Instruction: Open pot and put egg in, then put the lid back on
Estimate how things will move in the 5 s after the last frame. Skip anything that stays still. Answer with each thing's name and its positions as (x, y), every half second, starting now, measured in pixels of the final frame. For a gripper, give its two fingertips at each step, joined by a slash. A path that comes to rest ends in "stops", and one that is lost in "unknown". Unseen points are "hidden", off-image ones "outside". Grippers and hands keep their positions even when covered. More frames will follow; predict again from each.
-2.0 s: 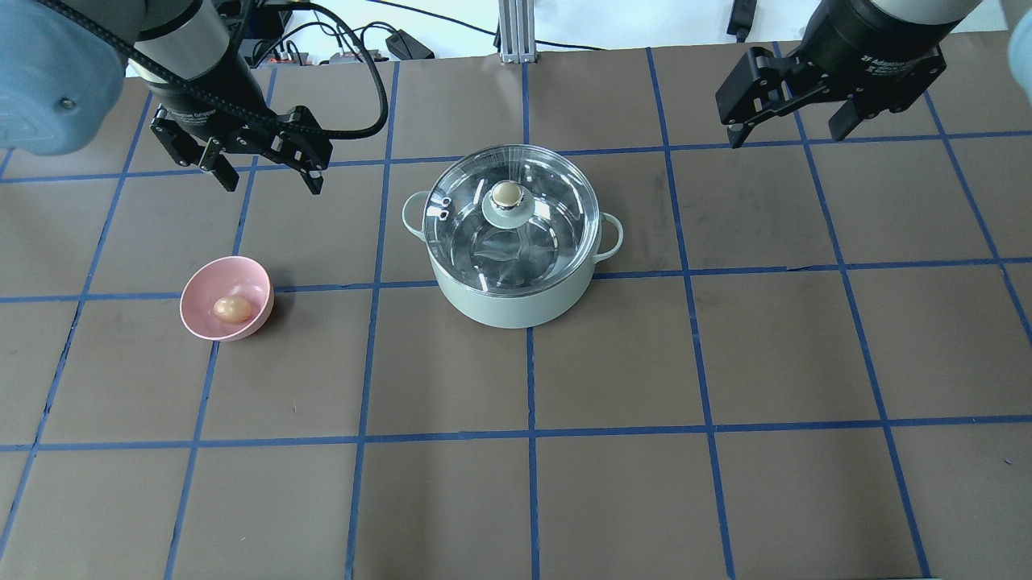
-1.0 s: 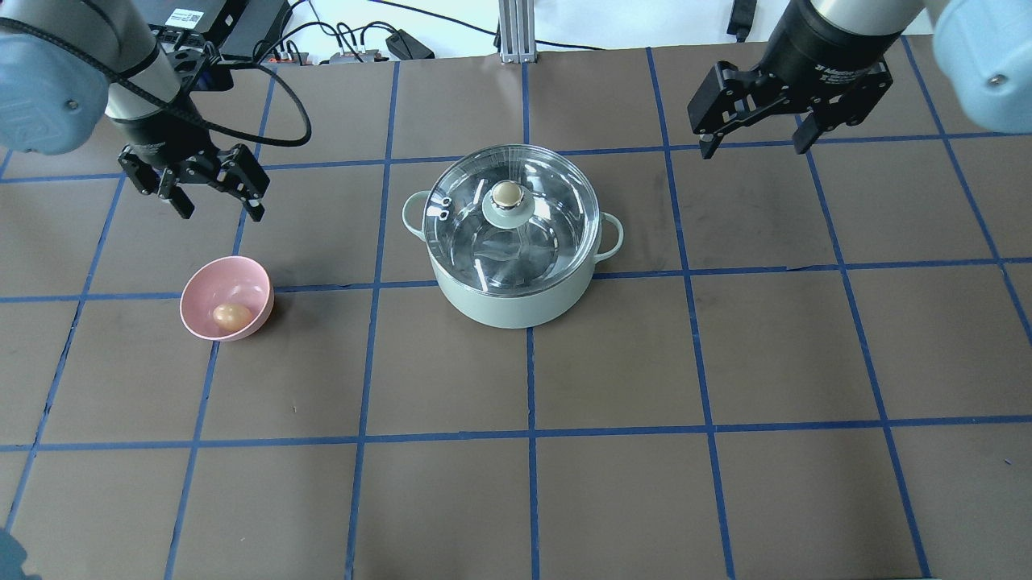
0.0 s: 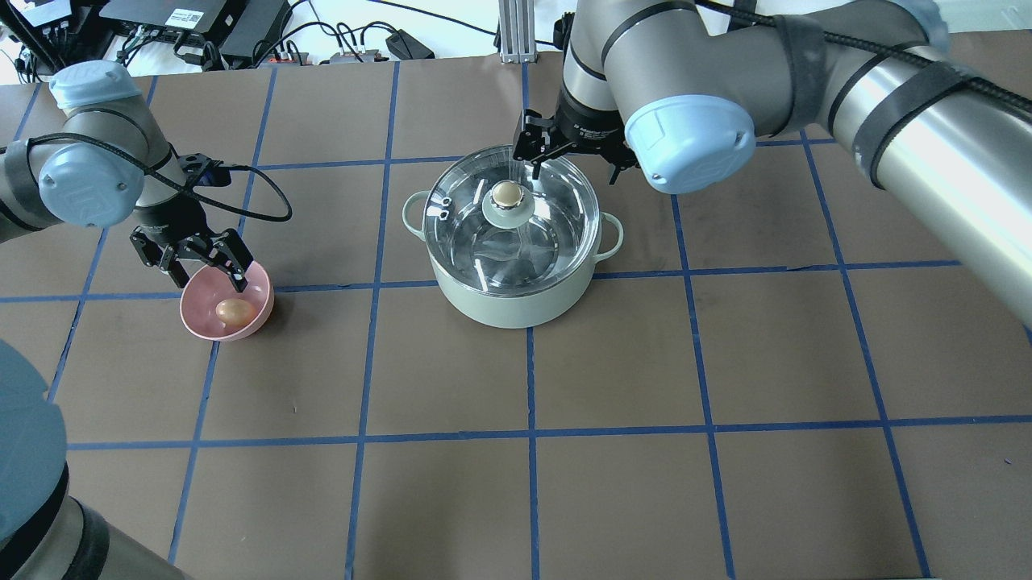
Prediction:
glass pot lid: (511, 219) (511, 219) (511, 219) (511, 219) (514, 221) (544, 205) (574, 188) (682, 170) (737, 169) (793, 168) (803, 165)
brown egg: (232, 313) (232, 313) (232, 313) (232, 313) (232, 313) (230, 311) (227, 309) (242, 287) (344, 243) (447, 200) (523, 224)
robot's left gripper: (194, 290)/(247, 294) (198, 298)/(251, 301) (210, 302)/(261, 304) (213, 306)/(260, 308) (214, 310)/(259, 312) (221, 314)/(257, 316) (219, 312)/(253, 313) (208, 291)/(245, 292) (301, 234)/(341, 235) (428, 200)/(470, 200) (512, 221)/(552, 227)
robot's right gripper: (541, 175)/(610, 181) (508, 191)/(573, 200) (494, 187)/(558, 201) (482, 201)/(542, 214) (493, 206)/(534, 213) (501, 195)/(537, 199) (551, 175)/(589, 177) (671, 152)/(713, 153) (744, 146)/(787, 144) (773, 149)/(817, 147) (783, 148)/(826, 144)

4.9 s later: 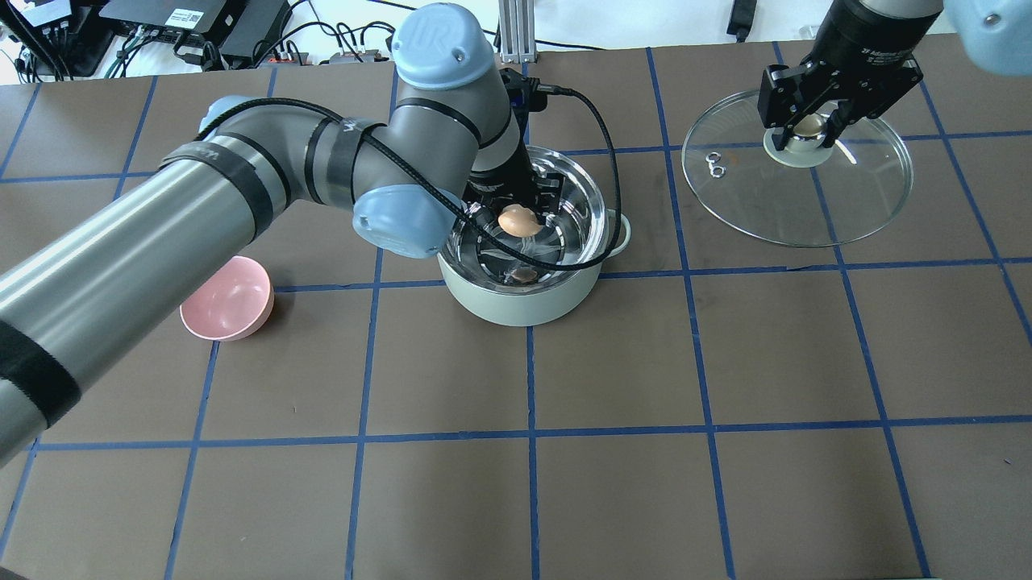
glass pot lid: (798, 166) (813, 164) (812, 164) (812, 164) (799, 161) (751, 147) (680, 143) (591, 160) (539, 189) (522, 210) (518, 213)
brown egg: (519, 221) (531, 232) (534, 238) stops
robot's left gripper: (504, 216)/(544, 220) (520, 224)/(558, 232) (523, 232)/(559, 241) (516, 227)/(567, 239) (498, 208)/(563, 215) (343, 214)/(421, 209) (273, 237)/(355, 231) (226, 235)/(306, 229) stops
robot's right gripper: (778, 148)/(821, 145) (796, 147)/(839, 145) (793, 146)/(836, 144) (794, 147)/(837, 145) (791, 145)/(834, 144) (744, 130)/(788, 132) (663, 120)/(706, 124) (570, 135)/(608, 143) (513, 175)/(549, 184) (502, 191)/(537, 200) (494, 195)/(530, 203)

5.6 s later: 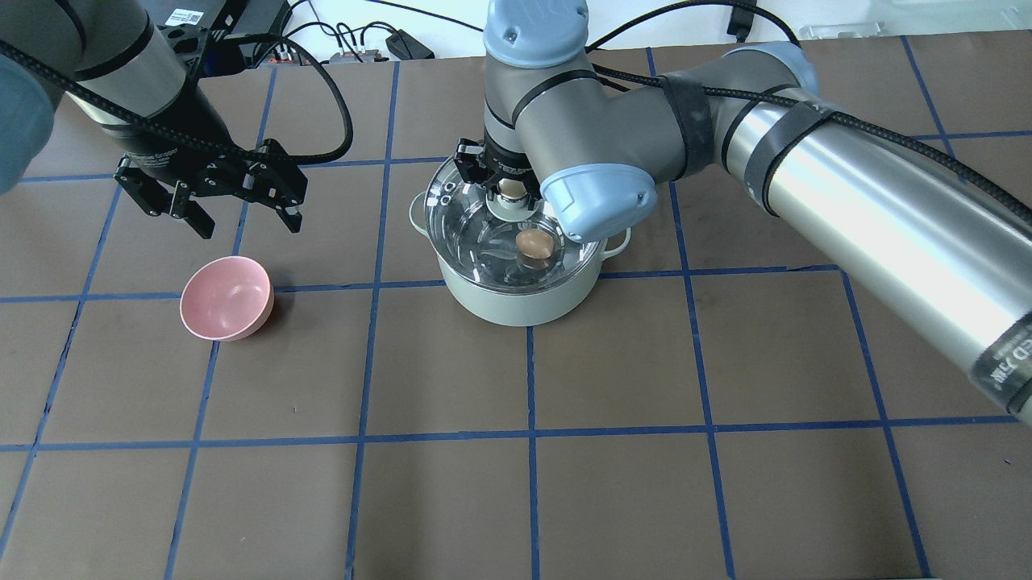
robot's right gripper: (495, 197)/(530, 206) (497, 200)/(532, 208) (498, 200)/(533, 207) (497, 193)/(539, 201) (527, 167)/(586, 176) (672, 151)/(751, 154) (718, 184)/(814, 182) (722, 185)/(814, 175) (729, 182)/(820, 173) stops

